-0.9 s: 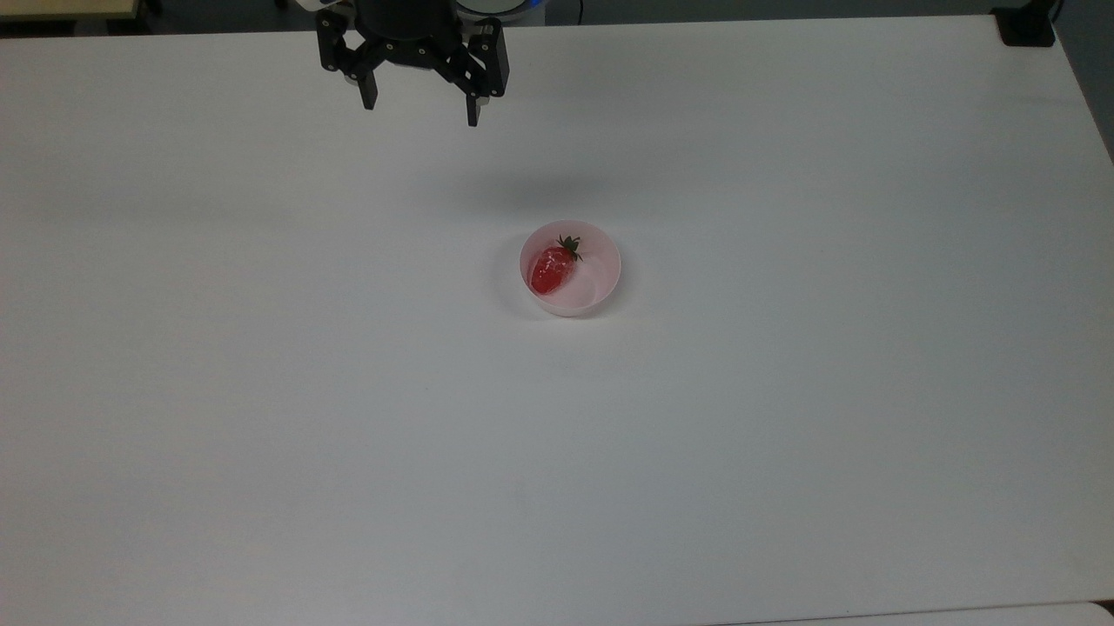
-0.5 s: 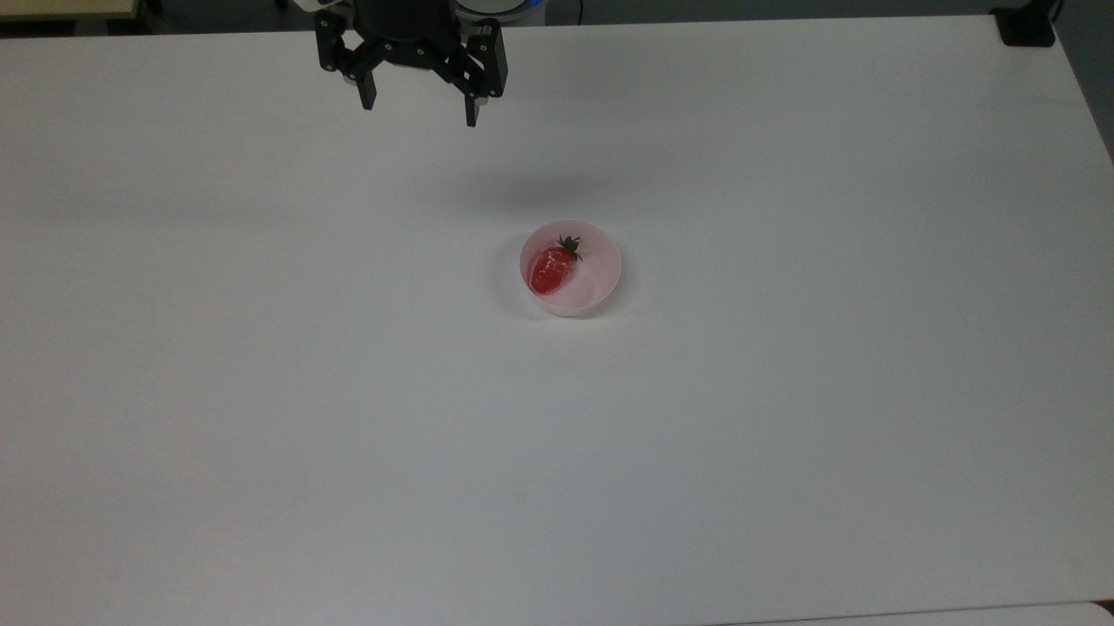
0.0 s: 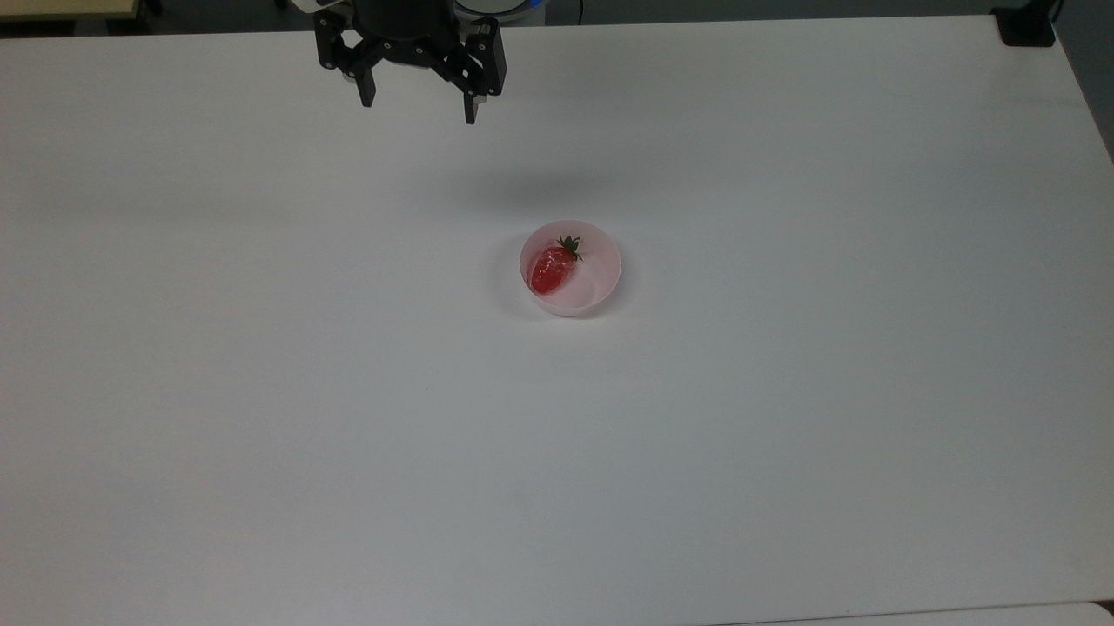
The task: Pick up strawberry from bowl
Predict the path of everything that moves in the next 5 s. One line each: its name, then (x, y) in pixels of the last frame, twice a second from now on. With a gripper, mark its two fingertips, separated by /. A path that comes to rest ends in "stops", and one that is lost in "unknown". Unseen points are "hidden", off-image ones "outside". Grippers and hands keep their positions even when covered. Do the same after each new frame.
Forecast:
gripper: (373, 101)/(465, 115) (373, 99)/(465, 113) (378, 99)/(469, 113) (383, 97)/(475, 110) (385, 98)/(476, 111) (491, 168)/(575, 184) (541, 251)/(608, 269) (543, 263)/(603, 280) (541, 259)/(597, 275) (542, 260)/(595, 275) (551, 265)/(587, 275)

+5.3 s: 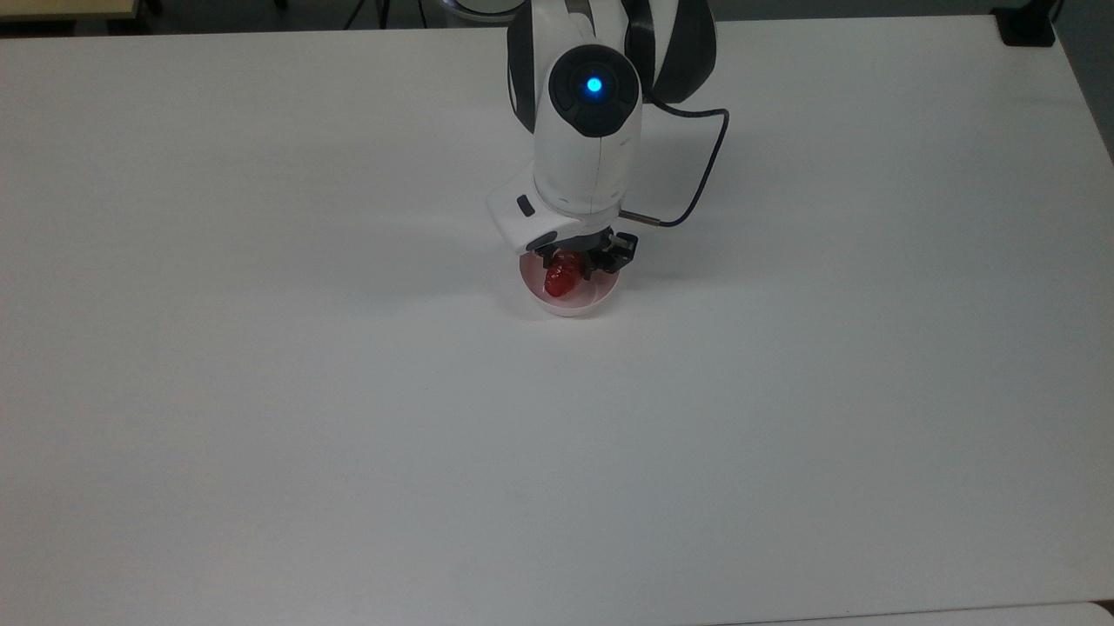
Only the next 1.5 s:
red strawberry: (564, 270) (547, 246) (393, 236) (221, 288)
gripper: (552, 265)/(588, 274) (537, 232)/(577, 241) (374, 202)/(417, 211) (355, 220)/(399, 229)

